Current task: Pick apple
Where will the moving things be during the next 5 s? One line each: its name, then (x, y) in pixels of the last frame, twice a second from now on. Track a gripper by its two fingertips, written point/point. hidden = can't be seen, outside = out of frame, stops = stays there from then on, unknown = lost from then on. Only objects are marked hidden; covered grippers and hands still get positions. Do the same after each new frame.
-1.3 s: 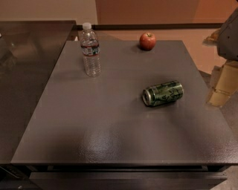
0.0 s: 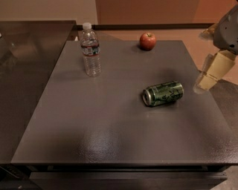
robot gripper: (198, 90)/(201, 36) (184, 81)/(193, 33) (171, 71)/(185, 29) (161, 62)/(180, 29) (151, 57)/(175, 30) (146, 55)/(170, 31) (143, 54)/(167, 33) (141, 55)/(164, 34) (142, 54)/(164, 34) (142, 49)/(163, 31) (141, 46)/(162, 30)

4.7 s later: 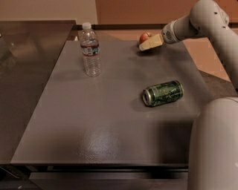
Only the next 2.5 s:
red apple: (148, 41) (148, 41) (148, 41) (148, 41) (150, 40) (154, 37)
robot gripper: (142, 48)/(163, 30) (140, 46)/(161, 30) (139, 47)/(154, 33) (140, 47)/(149, 36) (144, 45)/(148, 37) (149, 41)/(152, 33)

